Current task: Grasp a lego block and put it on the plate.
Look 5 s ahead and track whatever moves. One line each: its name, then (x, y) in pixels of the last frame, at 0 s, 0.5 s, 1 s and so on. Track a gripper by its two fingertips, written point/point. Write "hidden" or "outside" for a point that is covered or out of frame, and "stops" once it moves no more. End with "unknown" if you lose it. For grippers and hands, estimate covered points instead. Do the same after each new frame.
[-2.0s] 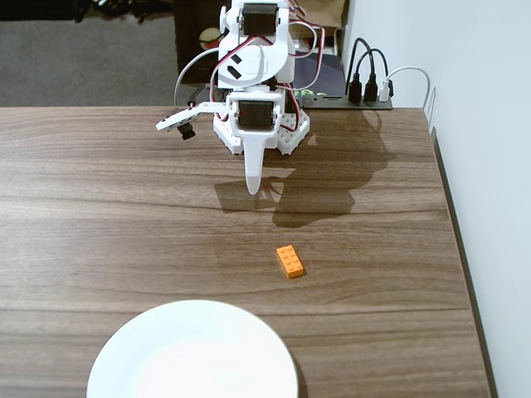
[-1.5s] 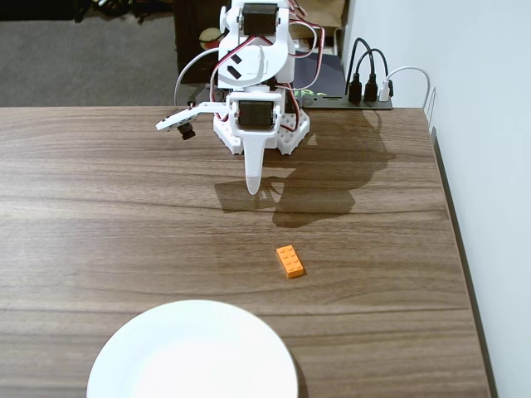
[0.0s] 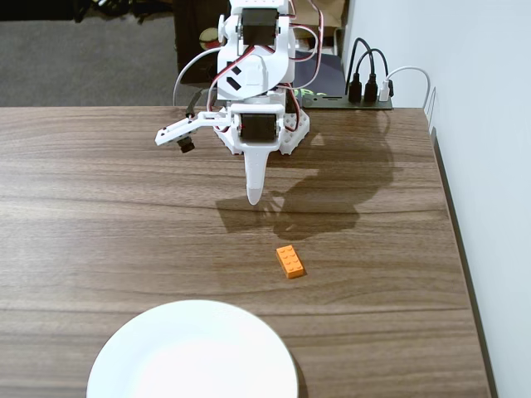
orange lego block: (290, 261) (290, 261) (290, 261) (290, 261) (290, 261) hidden hidden hidden hidden (266, 262) (211, 292)
gripper: (254, 204)/(254, 204) (251, 216)/(252, 217) (241, 235)/(242, 235) (247, 251)/(247, 251) (265, 236)/(268, 236) (276, 251)/(305, 247) (276, 262)/(305, 259) (273, 267)/(294, 265) (274, 270)/(283, 269) (269, 265)/(280, 266) (208, 298)/(218, 301)

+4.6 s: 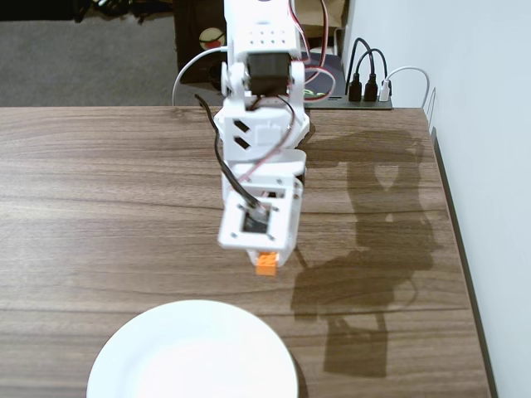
orange lego block: (266, 262) (208, 301) (196, 339) (198, 349) stops
gripper: (261, 266)/(271, 267) (202, 312)/(211, 315) (192, 345)/(199, 350) (193, 351)/(205, 360) (191, 310)/(202, 320) (255, 233)/(255, 233) (262, 204)/(262, 205) (261, 204)/(261, 204) (263, 199)/(263, 199) (263, 193)/(263, 193) (261, 193)/(261, 193)

